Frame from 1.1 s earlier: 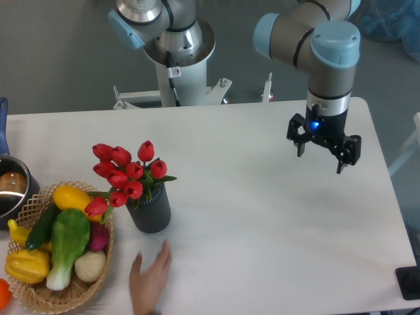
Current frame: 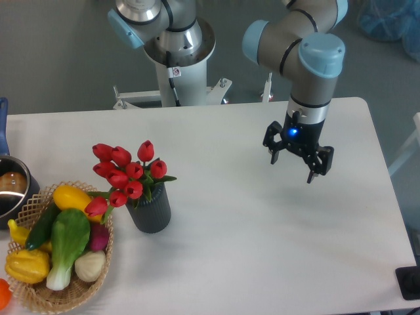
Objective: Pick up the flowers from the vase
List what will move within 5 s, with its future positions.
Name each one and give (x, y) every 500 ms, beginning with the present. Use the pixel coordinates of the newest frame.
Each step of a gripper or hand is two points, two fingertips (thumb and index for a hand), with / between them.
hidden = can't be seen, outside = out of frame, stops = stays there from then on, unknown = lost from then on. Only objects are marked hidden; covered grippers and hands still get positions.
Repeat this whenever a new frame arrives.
red tulip bouquet: (129, 180) (129, 180) (129, 180) (129, 180) (129, 180) (129, 180) (129, 180) (128, 181) (125, 183) (126, 181) (131, 170)
gripper: (308, 180)/(275, 163) (286, 185)/(252, 168) (253, 196)/(221, 175) (227, 196)/(195, 171) (204, 183)/(174, 157) (174, 184)/(147, 155) (155, 186)/(130, 154) (144, 186)/(130, 169) (139, 179)/(139, 179) (137, 177)/(137, 177) (141, 168)/(141, 168)

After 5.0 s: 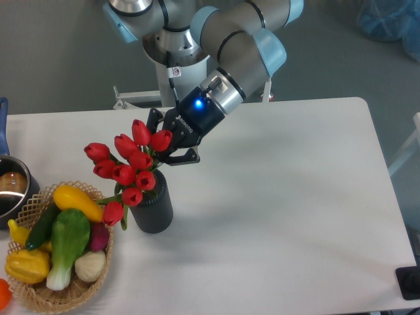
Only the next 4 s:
red tulip bouquet: (131, 170) (139, 155) (152, 139) (166, 124) (190, 121) (231, 139) (263, 160) (283, 173) (297, 182)
dark gray ribbed vase: (148, 199) (148, 199) (148, 199) (148, 199) (148, 199) (148, 199) (147, 208) (147, 226) (146, 239)
human hand: outside outside outside outside outside (118, 301)/(133, 297) (124, 256)/(162, 241) (129, 259)/(170, 243) (133, 261)/(175, 245)
gripper: (141, 168)/(141, 168) (146, 155)/(146, 155) (154, 143)/(154, 143) (163, 129)/(163, 129) (186, 124)/(186, 124) (230, 143)/(230, 143) (275, 160)/(275, 160) (296, 165)/(296, 165) (304, 164)/(304, 164)

